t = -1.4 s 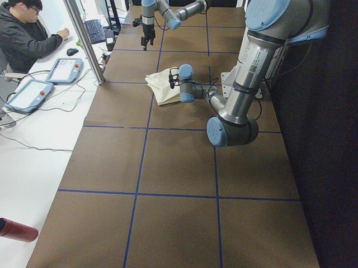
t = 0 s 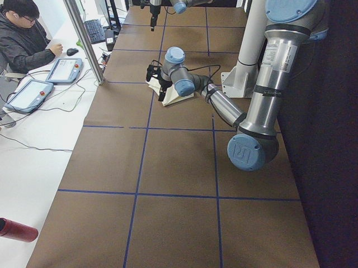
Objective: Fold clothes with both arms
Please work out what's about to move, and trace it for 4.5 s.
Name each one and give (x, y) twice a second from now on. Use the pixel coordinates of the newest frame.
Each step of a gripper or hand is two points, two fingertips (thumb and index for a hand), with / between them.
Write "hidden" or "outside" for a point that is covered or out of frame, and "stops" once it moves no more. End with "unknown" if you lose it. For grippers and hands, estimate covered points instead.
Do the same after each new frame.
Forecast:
human hand on the left: outside outside outside outside outside (55, 31)/(55, 35) (59, 28)/(64, 31) (61, 26)/(69, 28) (56, 30)/(63, 32) (42, 39)/(45, 42)
robot's left gripper: (131, 125)/(138, 112) (121, 173)/(134, 158) (134, 192)/(146, 175) (152, 202)/(159, 183) (158, 197)/(164, 178) (158, 197)/(164, 177) (159, 197)/(163, 177) stops
robot's right gripper: (159, 19)/(160, 13) (171, 7)/(170, 2) (175, 6)/(173, 1) (176, 7)/(175, 2) stops

